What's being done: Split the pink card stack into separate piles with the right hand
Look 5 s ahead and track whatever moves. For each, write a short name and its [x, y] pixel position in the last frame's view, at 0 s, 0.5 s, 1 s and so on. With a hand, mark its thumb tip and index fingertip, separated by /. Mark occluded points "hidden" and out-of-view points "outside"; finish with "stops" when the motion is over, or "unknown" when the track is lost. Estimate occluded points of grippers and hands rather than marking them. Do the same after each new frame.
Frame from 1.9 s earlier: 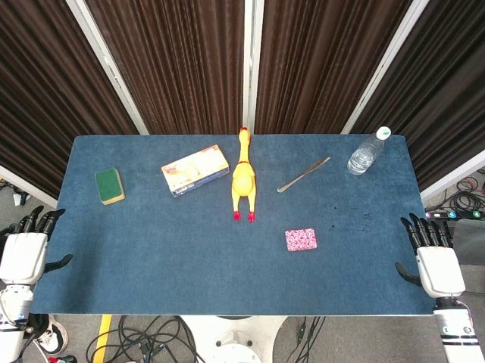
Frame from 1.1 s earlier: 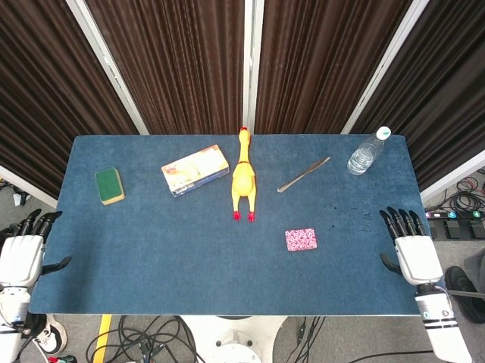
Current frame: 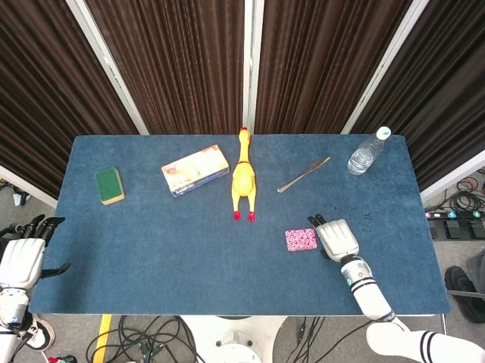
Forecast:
pink card pile: [301, 240] [301, 240] [301, 240] [301, 240] [301, 240] [300, 239] [299, 238] [308, 222] [324, 210] [336, 218] [340, 227]
left robot hand: [70, 264]/[64, 219] [66, 266]/[60, 221] [62, 266]/[55, 222] [62, 265]/[55, 220] [61, 265]/[54, 220] [61, 265]/[53, 221] [61, 265]/[52, 221] [60, 265]/[52, 220] [59, 267]/[50, 222] [61, 268]/[54, 224] [62, 268]/[55, 224]
right robot hand: [321, 250]/[308, 218] [308, 251]/[296, 221] [303, 251]/[291, 224] [302, 250]/[292, 225] [302, 250]/[292, 225] [302, 249]/[292, 225] [301, 248]/[291, 223] [308, 234]/[300, 208] [324, 221]/[316, 196] [336, 228]/[328, 203] [341, 237]/[331, 214]

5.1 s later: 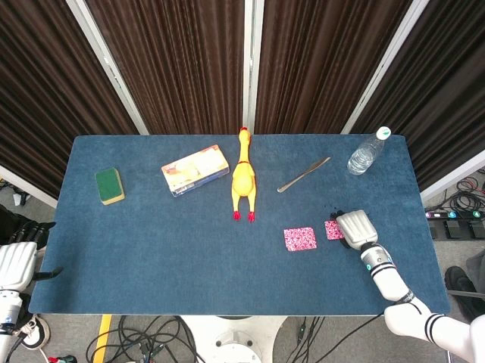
pink card pile: [300, 239] [300, 239] [300, 239] [300, 239] [300, 239] [300, 239] [301, 239] [300, 239] [298, 239] [297, 257] [302, 270]
right robot hand: [341, 239]/[332, 216] [338, 242]/[323, 212] [320, 245]/[302, 214] [305, 251]/[287, 222] [304, 251]/[287, 223] [304, 250]/[289, 224] [304, 250]/[289, 224] [303, 249]/[289, 224] [301, 249]/[286, 224] [301, 267]/[285, 243] [305, 280]/[289, 256]

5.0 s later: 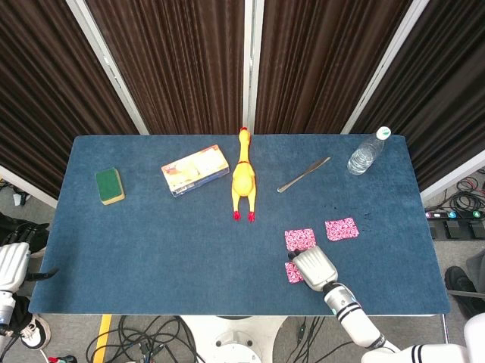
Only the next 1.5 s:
right robot hand: [305, 280]/[289, 256] [307, 281]/[286, 251] [309, 272]/[290, 238] [361, 225]/[356, 191]

